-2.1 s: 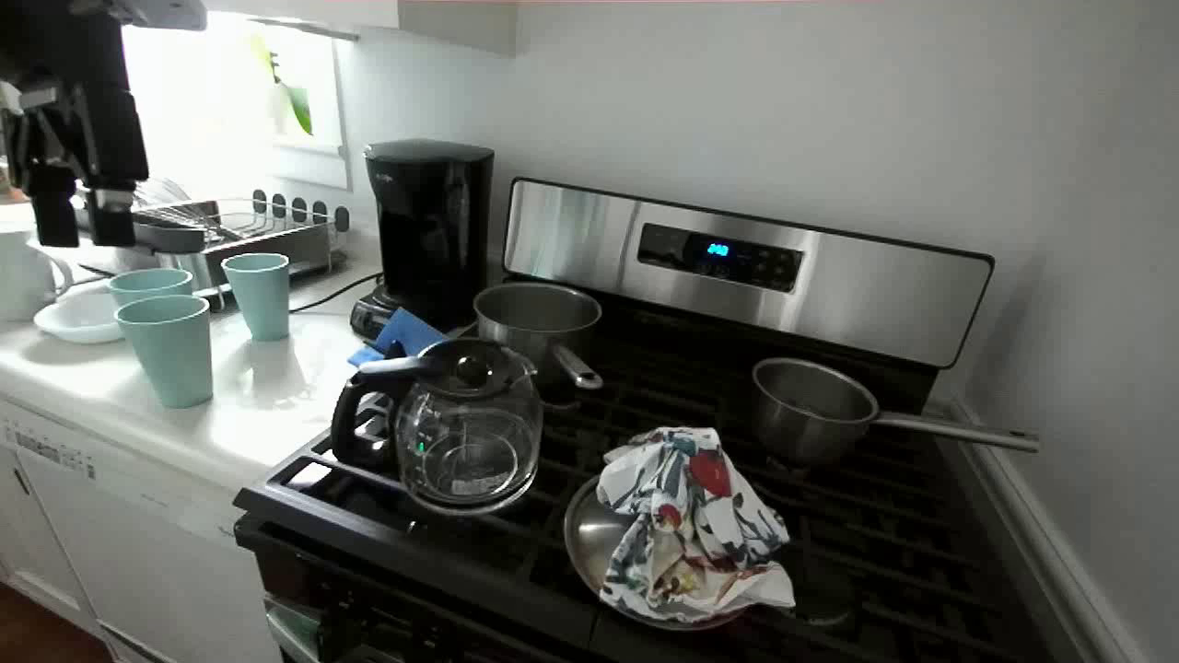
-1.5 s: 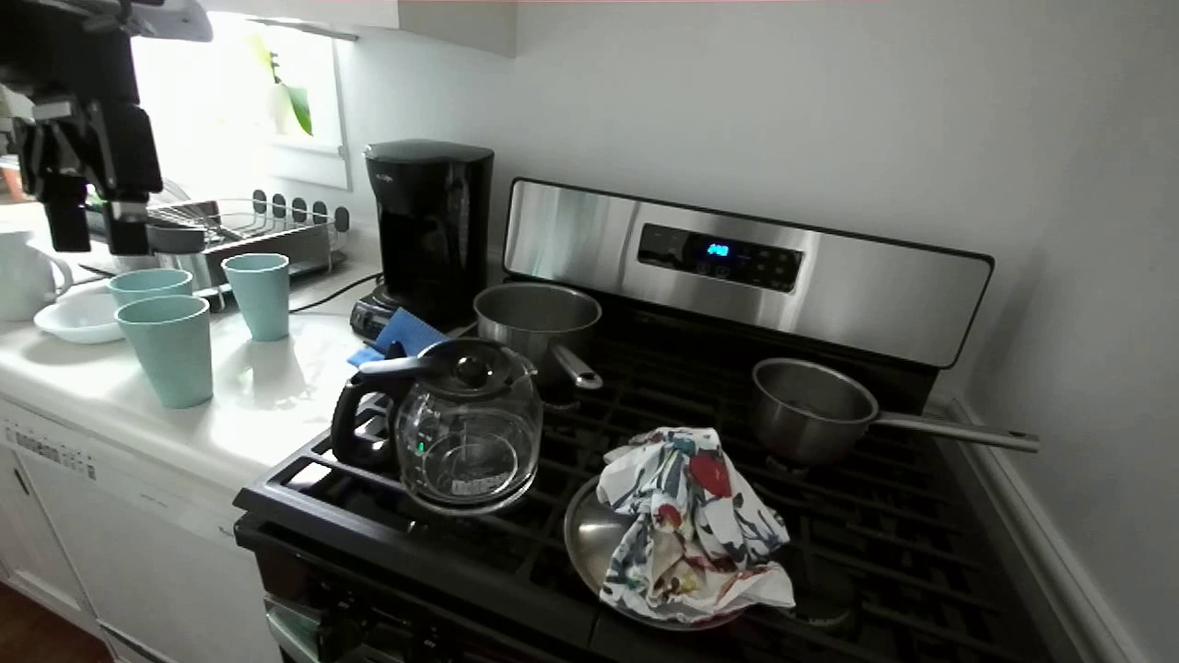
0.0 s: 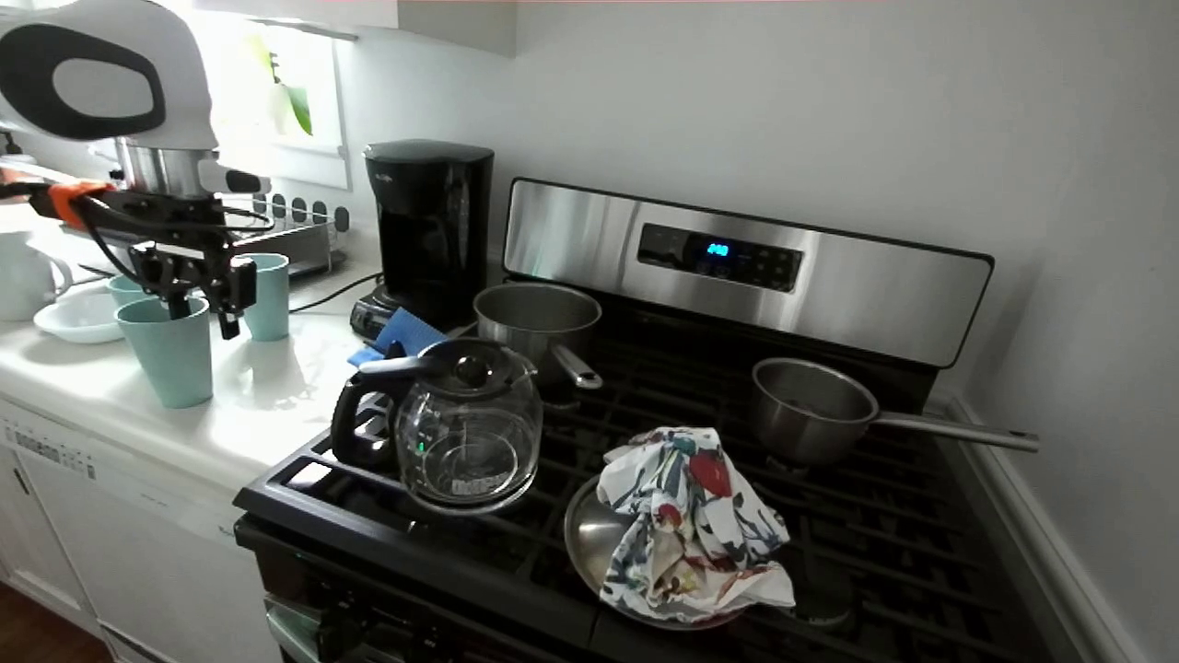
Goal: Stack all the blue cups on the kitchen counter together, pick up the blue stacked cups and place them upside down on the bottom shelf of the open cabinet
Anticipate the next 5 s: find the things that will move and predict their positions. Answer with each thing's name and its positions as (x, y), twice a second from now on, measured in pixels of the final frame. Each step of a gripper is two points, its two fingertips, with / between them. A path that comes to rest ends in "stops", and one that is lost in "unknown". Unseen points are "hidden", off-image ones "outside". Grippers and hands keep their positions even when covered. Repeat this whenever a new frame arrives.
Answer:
light blue cup: (169, 350) (178, 347) (190, 330) (154, 243) (122, 206) (120, 221) (118, 239) (134, 271) (155, 308) stops
gripper: (232, 339)/(186, 330) (221, 341)/(210, 339) (220, 319)/(216, 318) (185, 222)/(182, 221) (156, 186)/(152, 186) (159, 212)/(155, 212) (155, 224)/(150, 224) (169, 254)/(163, 253) (185, 264)/(140, 258) (207, 291)/(138, 282) (200, 304)/(171, 300)

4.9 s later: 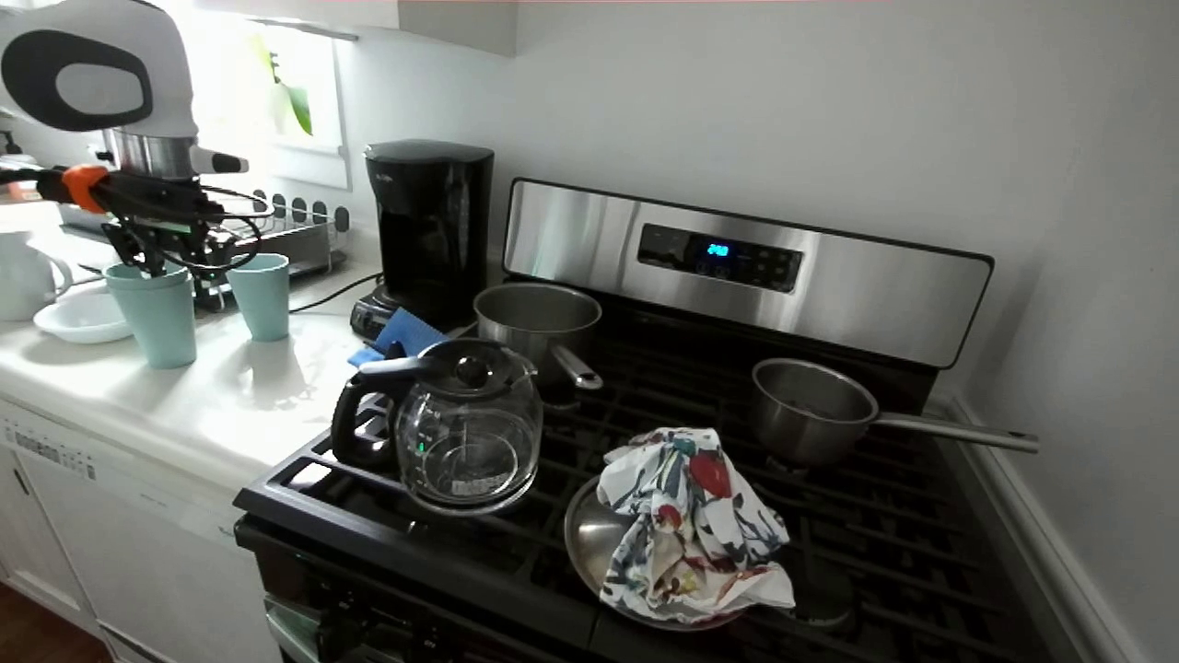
light blue cup: (155, 309) (160, 313) (175, 296) (170, 222) (184, 189) (213, 213) (222, 245) (232, 274) (246, 287) (258, 288) (260, 290)
light blue cup: (158, 317) (164, 322) (179, 306) (176, 233) (190, 199) (219, 222) (228, 255) (238, 283) (251, 295) (260, 295) (262, 297)
gripper: (204, 302)/(164, 297) (195, 302)/(190, 301) (209, 286)/(204, 285) (195, 196)/(190, 195) (215, 165)/(210, 165) (247, 197)/(242, 197) (250, 232)/(245, 232) (261, 254)/(257, 254) (274, 259)/(242, 256) (299, 278)/(243, 269) (289, 305)/(254, 293)

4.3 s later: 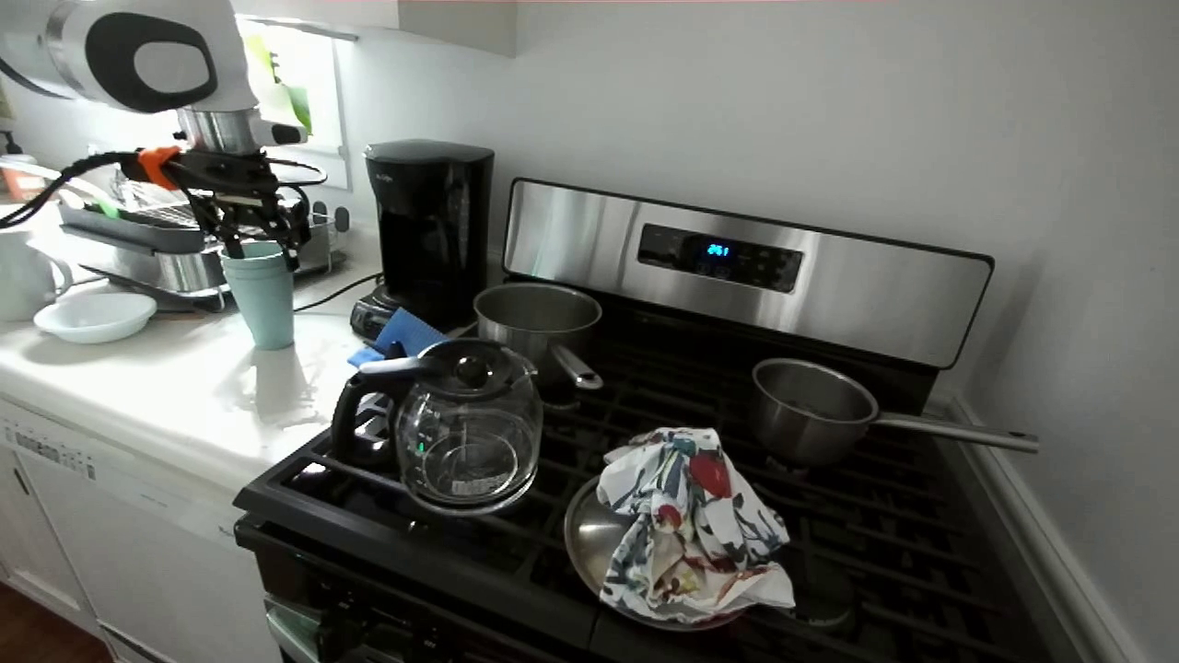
light blue cup: (258, 287) (259, 289) (261, 291) (265, 295) (268, 307) (273, 319) (283, 330) (293, 340) (300, 348) stops
light blue cup: (260, 295) (262, 297) (264, 299) (269, 303) (274, 315) (280, 326) (291, 335) (302, 343) (309, 350) stops
light blue cup: (263, 304) (265, 305) (267, 307) (273, 312) (281, 323) (289, 333) (300, 340) (311, 347) stops
gripper: (292, 271)/(242, 265) (292, 299)/(248, 285) (286, 308)/(271, 302) (293, 298)/(288, 296) (310, 299)/(305, 300) (290, 296)/(281, 300) (289, 296)/(254, 311) (280, 301)/(234, 308) (324, 320)/(289, 312) (322, 325)/(292, 311) (342, 331)/(329, 303)

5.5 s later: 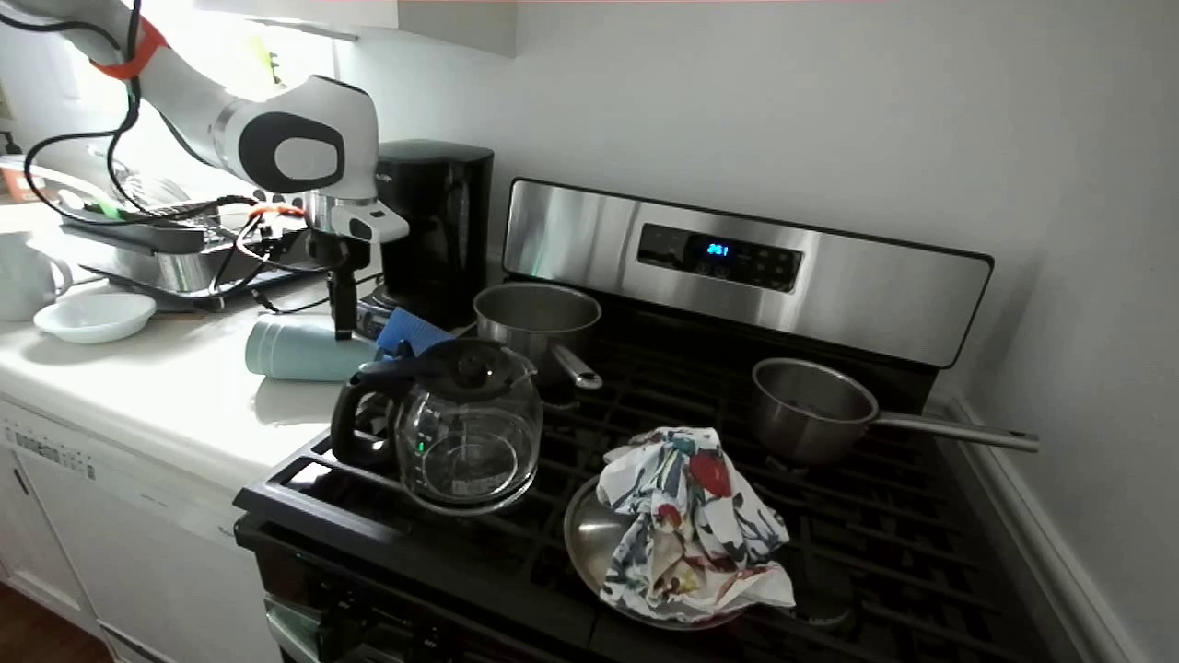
light blue cup: (300, 348) (299, 349) (287, 357) (289, 356) (299, 341) (303, 285) (292, 263) (277, 250) (269, 215) (262, 175) (258, 132)
light blue cup: (309, 350) (309, 351) (297, 359) (299, 357) (308, 340) (312, 284) (300, 259) (283, 243) (274, 207) (266, 166) (261, 123)
light blue cup: (319, 352) (318, 352) (306, 361) (308, 359) (317, 340) (322, 281) (308, 254) (291, 236) (280, 199) (270, 157) (263, 113)
gripper: (345, 350)/(341, 323) (348, 343)/(344, 317) (329, 356)/(328, 332) (315, 378)/(316, 355) (327, 370)/(325, 350) (343, 304)/(329, 284) (328, 257)/(298, 241) (321, 251)/(282, 238) (312, 197)/(267, 188) (307, 156)/(259, 149) (308, 136)/(261, 130)

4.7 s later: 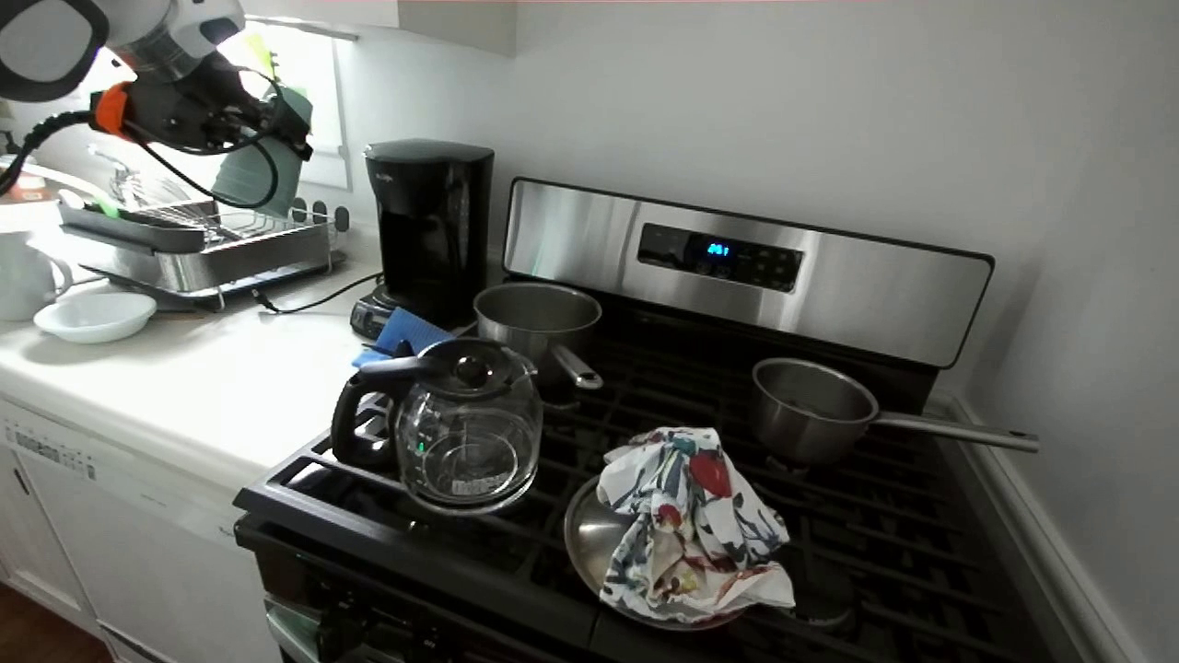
light blue cup: (260, 162) (257, 117) (253, 68) (245, 15) (245, 2) hidden hidden hidden hidden hidden hidden
light blue cup: (263, 153) (259, 108) (254, 59) (245, 13) hidden hidden hidden hidden hidden hidden hidden
light blue cup: (267, 144) (261, 98) (254, 50) (245, 6) hidden hidden hidden hidden hidden hidden hidden
gripper: (306, 157)/(259, 150) (305, 118)/(257, 113) (293, 42)/(244, 44) outside outside outside outside outside outside stops

